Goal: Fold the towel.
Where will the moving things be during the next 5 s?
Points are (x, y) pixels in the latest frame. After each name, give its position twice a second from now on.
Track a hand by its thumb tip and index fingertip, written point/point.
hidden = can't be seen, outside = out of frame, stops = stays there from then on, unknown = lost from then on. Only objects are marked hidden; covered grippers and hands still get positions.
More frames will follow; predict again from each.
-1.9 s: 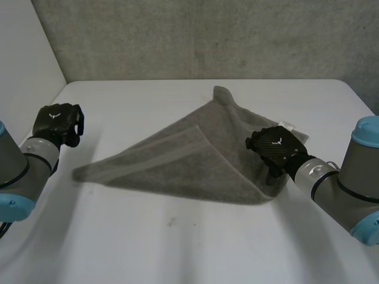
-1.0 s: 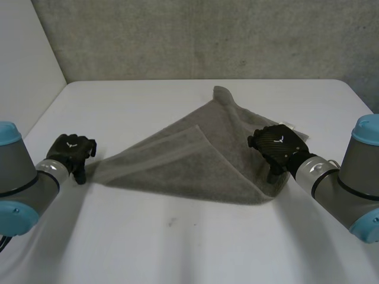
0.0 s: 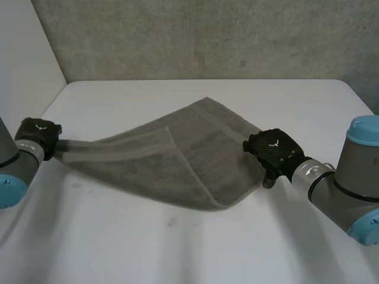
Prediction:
grey towel: (178, 154) (167, 157) (166, 157) (166, 157) (166, 157) (166, 157) (166, 157) (165, 149) (163, 140) (166, 131) (208, 149)
left hand: (51, 156)/(57, 144) (78, 148)/(90, 111) (131, 146)/(148, 112) (132, 139)/(145, 117) (134, 131)/(143, 123) (145, 164)/(163, 148) (147, 157)/(160, 148) (127, 136)/(139, 127) (102, 116)/(115, 104) (77, 103)/(86, 89) (76, 115)/(88, 99)
right hand: (267, 186)/(246, 149) (265, 186)/(244, 149) (265, 186)/(243, 149) (266, 187)/(244, 150) (267, 187)/(245, 150) (267, 188)/(245, 152) (266, 190)/(244, 154) (240, 195)/(224, 158) (209, 201)/(200, 162) (264, 111)/(252, 95) (288, 107)/(266, 91)

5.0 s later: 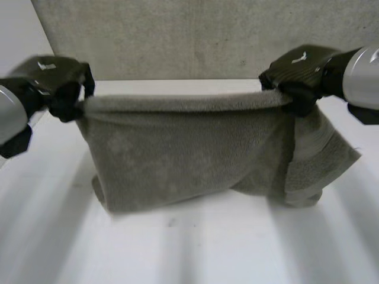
grey towel: (208, 149) (148, 41) (200, 128) (210, 149) (211, 160) (211, 162) (211, 162) (211, 162) (211, 161) (211, 159) (210, 152)
left hand: (76, 115)/(88, 99) outside (97, 123)/(104, 114) (95, 138)/(104, 125) (96, 152)/(105, 139) (96, 154)/(105, 140) (96, 155)/(105, 142) (96, 156)/(105, 142) (96, 156)/(105, 142) (92, 155)/(102, 141) (71, 150)/(85, 135)
right hand: (288, 107)/(266, 91) outside (261, 153)/(242, 130) (270, 195)/(253, 153) (299, 224)/(278, 177) (294, 230)/(275, 193) (301, 218)/(288, 191) (295, 233)/(278, 203) (291, 221)/(276, 198) (288, 209)/(275, 197) outside

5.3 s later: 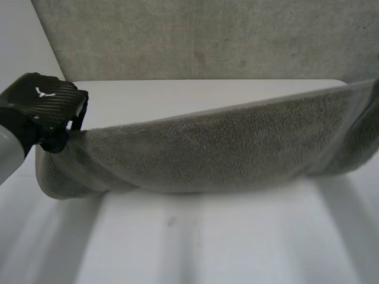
grey towel: (210, 148) (212, 161) (213, 174) (214, 186) (214, 186) (214, 186) (252, 192) (240, 194) (207, 198) (204, 199) (203, 200)
left hand: (59, 147)/(75, 131) (83, 150)/(101, 128) (107, 153)/(128, 125) (130, 157)/(155, 122) (120, 164)/(142, 121) (110, 171)/(129, 119) (109, 172)/(128, 119) (107, 170)/(126, 116) (107, 172)/(126, 117) (107, 172)/(126, 117) (122, 178)/(144, 122)
right hand: outside outside outside (330, 158)/(314, 121) (337, 185)/(321, 156) (343, 213)/(328, 192) (378, 210)/(374, 192) (274, 153)/(250, 123) (161, 230)/(133, 199) (153, 256)/(117, 222) (271, 225)/(253, 196)

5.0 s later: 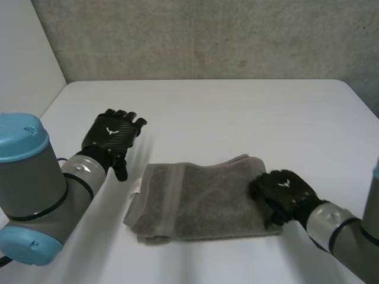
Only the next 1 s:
grey towel: (203, 200) (196, 198) (188, 197)
right hand: (271, 225)/(253, 196) (235, 214)/(216, 186) (200, 202)/(179, 177)

